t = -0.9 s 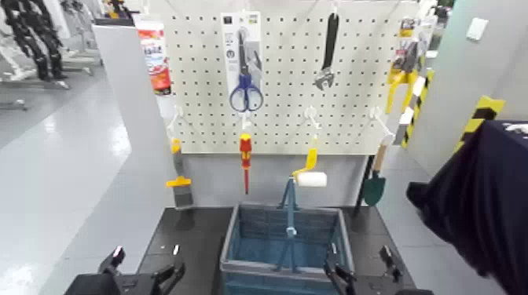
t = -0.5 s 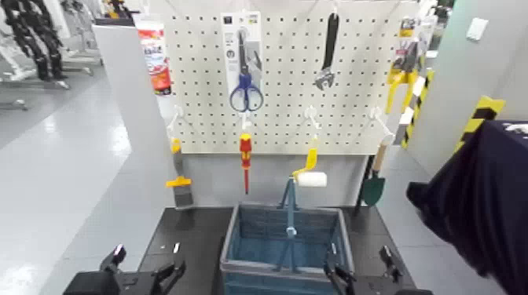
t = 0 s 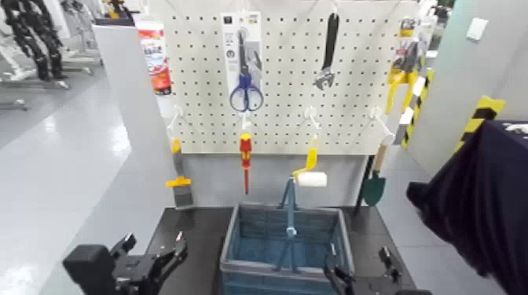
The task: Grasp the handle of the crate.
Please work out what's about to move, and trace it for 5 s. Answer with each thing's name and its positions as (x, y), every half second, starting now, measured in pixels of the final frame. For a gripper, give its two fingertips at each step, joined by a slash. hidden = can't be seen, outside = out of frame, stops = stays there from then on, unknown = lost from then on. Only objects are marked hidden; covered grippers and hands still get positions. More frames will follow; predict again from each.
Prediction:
left gripper: (132, 238)/(181, 236) (157, 216)/(196, 211) (188, 207)/(225, 201) (220, 207)/(246, 192) (244, 214)/(263, 187) (265, 215)/(275, 182) (278, 214)/(285, 180) (285, 213)/(293, 183) (291, 208)/(298, 193) (296, 206)/(301, 199) (299, 209)/(304, 203)
right gripper: (333, 248)/(384, 250) (332, 248)/(384, 250) (331, 248)/(383, 250) (329, 248)/(380, 249) (325, 246)/(377, 247) (321, 242)/(373, 243) (320, 239)/(371, 240) stops

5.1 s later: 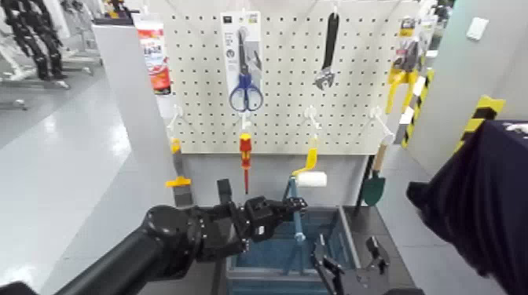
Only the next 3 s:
blue-grey crate with handle: (292, 254) (295, 257) (307, 260) (299, 265) (290, 271) (287, 272) (285, 273)
left gripper: (299, 209)/(305, 204) (304, 215)/(309, 210) (313, 222)/(318, 216) (310, 230)/(316, 224) (301, 239)/(307, 233) (298, 240)/(304, 234) (296, 241)/(302, 235)
right gripper: (322, 238)/(373, 239) (325, 241)/(377, 243) (328, 243)/(380, 246) (330, 244)/(381, 246) stops

